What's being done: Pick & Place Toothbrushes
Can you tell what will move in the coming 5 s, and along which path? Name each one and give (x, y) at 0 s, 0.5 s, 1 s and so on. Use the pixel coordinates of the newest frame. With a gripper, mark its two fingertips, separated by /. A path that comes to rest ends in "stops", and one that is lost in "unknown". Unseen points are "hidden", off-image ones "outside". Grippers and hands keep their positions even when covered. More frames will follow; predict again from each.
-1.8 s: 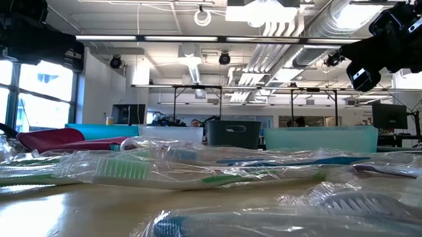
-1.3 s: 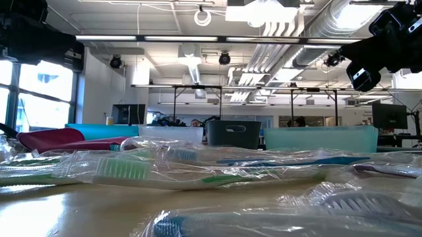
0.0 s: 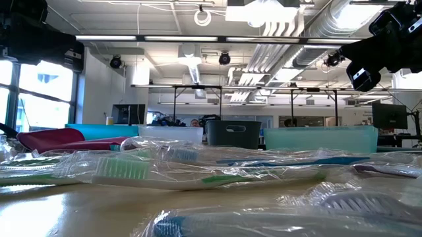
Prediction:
robot's left gripper: (72, 43)/(72, 43) (72, 43)/(72, 43) (72, 43)/(72, 43) (72, 43)/(72, 43) (94, 52)/(94, 52) (98, 56)/(98, 56) stops
robot's right gripper: (340, 53)/(340, 53) (340, 53)/(340, 53) (340, 52)/(340, 52) (340, 52)/(340, 52) (340, 53)/(339, 53) (335, 55)/(335, 55) (335, 55)/(335, 55) (335, 55)/(335, 55) (335, 55)/(335, 55) (335, 50)/(335, 50) (333, 46)/(333, 46)

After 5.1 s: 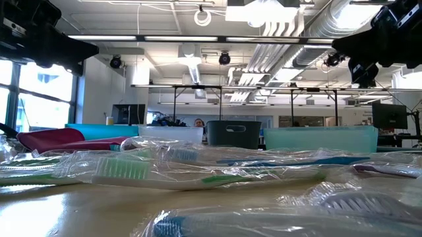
robot's right gripper: (333, 45)/(333, 45) (333, 37)/(333, 37) (329, 33)/(329, 33) (320, 22)/(320, 23) (294, 40)/(294, 40) (289, 61)/(289, 61) (291, 75)/(291, 75) (284, 73)/(284, 73) (283, 80)/(284, 83) (283, 103)/(284, 103) (278, 117)/(279, 117)

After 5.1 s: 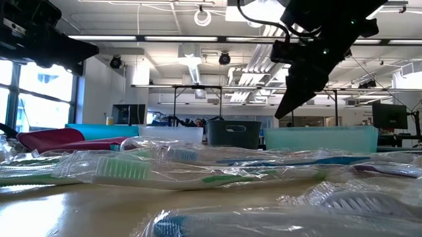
orange toothbrush in clear wrapper: hidden hidden hidden hidden hidden (306, 155) (306, 155) (306, 155) (301, 135) (295, 107) (290, 85)
robot's right gripper: (276, 117)/(277, 116) (273, 114)/(275, 114) (277, 120)/(278, 120) (285, 154)/(286, 150) (286, 160)/(286, 157) (287, 161)/(287, 160) (287, 161)/(287, 160) (287, 160)/(287, 160) (275, 134)/(275, 134) (268, 103)/(268, 103) (271, 63)/(272, 63)

